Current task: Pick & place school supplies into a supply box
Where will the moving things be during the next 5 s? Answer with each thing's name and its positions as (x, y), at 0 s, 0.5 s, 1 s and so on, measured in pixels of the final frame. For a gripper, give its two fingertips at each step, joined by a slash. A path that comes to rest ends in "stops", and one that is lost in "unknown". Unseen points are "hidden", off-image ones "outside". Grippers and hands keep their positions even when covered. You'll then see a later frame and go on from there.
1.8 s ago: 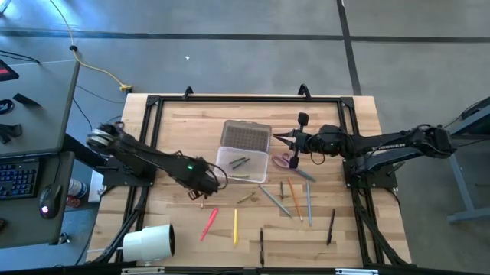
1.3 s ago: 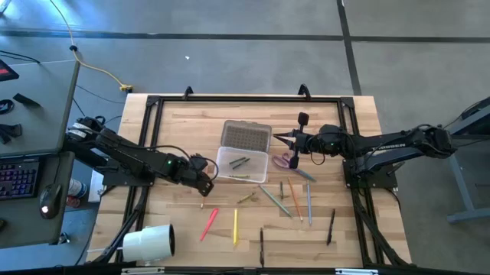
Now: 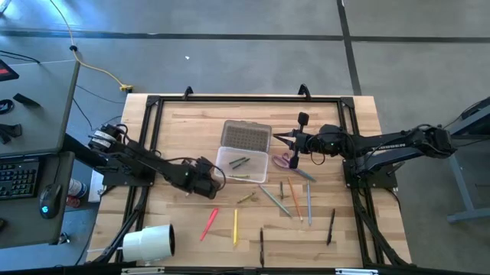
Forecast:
orange pencil: (200, 183) (198, 183) (195, 184) (197, 182) (198, 180) (200, 181) (202, 186) (205, 194) (205, 197) stops
robot's left gripper: (206, 173)/(206, 173) (202, 169)/(202, 169) (201, 168)/(205, 171) (204, 170)/(207, 173) (205, 172)/(208, 175) (205, 170)/(209, 173) (212, 175)/(215, 178) (214, 185)/(218, 190) (217, 185)/(221, 191) (218, 191)/(221, 198) (216, 188)/(220, 193)
robot's right gripper: (274, 136)/(274, 136) (274, 136)/(274, 136) (274, 136)/(274, 136) (274, 136)/(274, 136) (274, 136)/(274, 136) (274, 135)/(274, 135) (272, 146)/(272, 146) (273, 158)/(273, 158) stops

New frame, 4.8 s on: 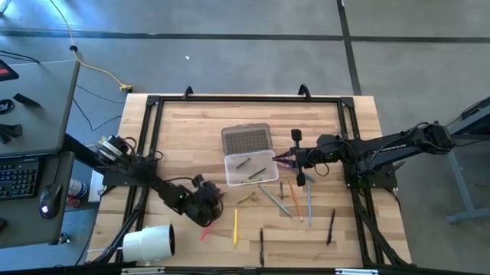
orange pencil: (207, 198) (207, 199) (207, 199) (211, 195) (230, 181) (233, 180) (233, 180) (233, 180) (232, 180) (231, 180) (234, 177)
robot's left gripper: (217, 189)/(221, 195) (213, 188)/(217, 194) (215, 188)/(217, 192) (222, 185)/(223, 187) (241, 165)/(243, 168) (245, 150)/(247, 153) (238, 137)/(244, 143) (233, 135)/(236, 138) stops
robot's right gripper: (273, 159)/(273, 159) (273, 160)/(273, 160) (273, 160)/(273, 160) (273, 160)/(273, 160) (273, 160)/(273, 160) (273, 160)/(273, 160) (260, 180)/(258, 173) (244, 182)/(242, 175) (246, 177)/(244, 171) stops

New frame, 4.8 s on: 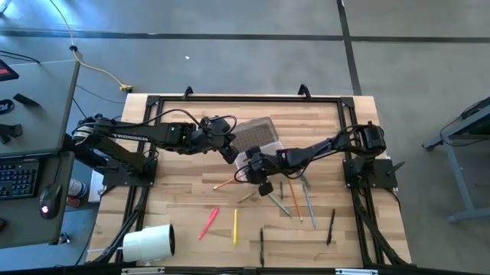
orange pencil: (231, 180) (237, 172) (244, 166) (254, 164) (262, 162) (263, 160) (263, 160) (262, 161) (257, 162) stops
robot's left gripper: (235, 136)/(236, 137) (235, 136)/(236, 138) (234, 140)/(235, 141) (234, 141)/(235, 142) (234, 140)/(235, 142) (235, 149)/(236, 150) (250, 172)/(251, 173) (240, 173)/(240, 174) (234, 173)/(234, 174) (221, 195)/(222, 196) (212, 221)/(213, 223)
robot's right gripper: (246, 178)/(244, 173) (245, 176)/(245, 175) (270, 166)/(270, 166) (275, 164)/(275, 163) (264, 166)/(264, 159) (261, 174)/(260, 168) (279, 165)/(279, 160) (287, 163)/(288, 159) stops

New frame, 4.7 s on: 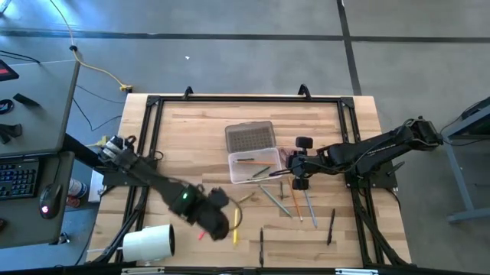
pink highlighter: (208, 224) (208, 224) (208, 224) (206, 223) (209, 216) (225, 201) (242, 183) (256, 169) stops
robot's left gripper: (217, 213)/(218, 214) (210, 221)/(213, 226) (207, 214)/(211, 221) (203, 217)/(207, 224) (208, 220)/(209, 221) (233, 189)/(234, 192) (255, 160)/(256, 163) (253, 161)/(255, 168) (236, 146)/(240, 153) (222, 150)/(226, 158) (211, 155)/(215, 161)
robot's right gripper: (287, 165)/(288, 161) (285, 165)/(286, 161) (285, 165)/(286, 161) (285, 165)/(285, 161) (285, 165)/(285, 161) (284, 165)/(284, 161) (296, 165)/(297, 161) (296, 165)/(297, 161) (300, 177)/(301, 173) (312, 199)/(314, 195) (328, 220)/(331, 218)

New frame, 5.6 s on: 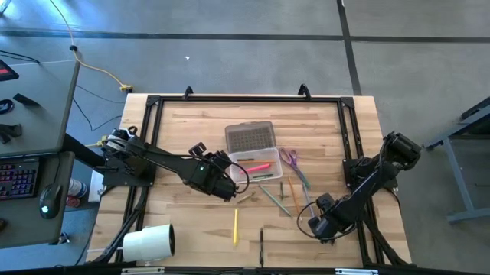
black pen: (332, 227) hidden hidden (263, 160) stops
light blue pencil: (310, 206) (310, 206) (310, 206) (310, 206) (310, 206) (310, 206) (310, 206) (299, 197) (279, 181) (260, 165) (255, 165)
robot's left gripper: (216, 157)/(219, 162) (217, 159)/(221, 164) (224, 153)/(228, 158) (225, 156)/(228, 162) (226, 155)/(229, 161) (230, 157)/(233, 163) (230, 157)/(233, 163) (230, 157)/(233, 163) (231, 157)/(234, 163) (224, 178)/(227, 185) (220, 177)/(223, 183)
robot's right gripper: (329, 219)/(332, 218) (325, 216)/(325, 215) (287, 189)/(287, 189) (259, 160)/(260, 159) (258, 165)/(258, 159) (286, 190)/(289, 183) (309, 203)/(313, 198) (308, 202)/(309, 199) (296, 188)/(296, 188) (251, 158)/(251, 158) (251, 164)/(251, 163)

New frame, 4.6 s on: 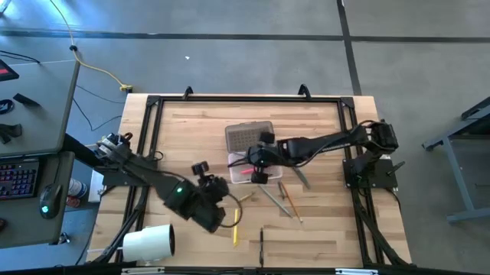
orange pencil: (292, 202) (292, 202) (292, 202) (292, 202) hidden hidden hidden hidden (256, 158) stops
robot's right gripper: (250, 159)/(250, 159) (252, 163)/(253, 161) (254, 183)/(254, 176) (279, 198)/(282, 193) (293, 200)/(296, 196) (294, 196)/(294, 196) (271, 169)/(271, 168) (251, 160)/(251, 160) (248, 162)/(248, 156) (259, 203)/(260, 197) (279, 198)/(281, 192)

